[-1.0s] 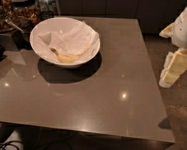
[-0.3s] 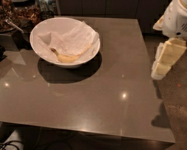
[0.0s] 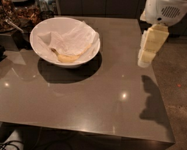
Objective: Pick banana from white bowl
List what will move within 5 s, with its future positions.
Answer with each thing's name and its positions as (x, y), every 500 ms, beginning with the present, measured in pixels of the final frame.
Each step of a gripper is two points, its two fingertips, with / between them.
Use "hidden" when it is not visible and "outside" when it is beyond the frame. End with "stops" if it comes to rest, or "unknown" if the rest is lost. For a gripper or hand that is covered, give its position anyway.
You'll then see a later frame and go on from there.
robot gripper: (143, 66)/(142, 62) (124, 57)/(123, 53) (112, 53)/(111, 50) (99, 50)/(99, 47) (88, 51)/(87, 47) (78, 51)/(78, 46) (75, 50)/(74, 45) (76, 54)/(75, 49) (78, 59)/(77, 53) stops

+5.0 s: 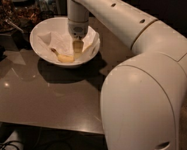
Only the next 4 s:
yellow banana: (73, 57) (73, 57) (73, 57) (73, 57) (73, 58) (74, 56) (74, 54) (75, 52) (75, 50)
robot gripper: (77, 60)/(77, 54) (77, 61)/(77, 55) (78, 62)/(77, 57) (79, 62)/(78, 57) (78, 62)/(78, 57) (80, 61)/(78, 55) (81, 59)/(79, 53) (82, 58)/(80, 52) (83, 57)/(82, 51)

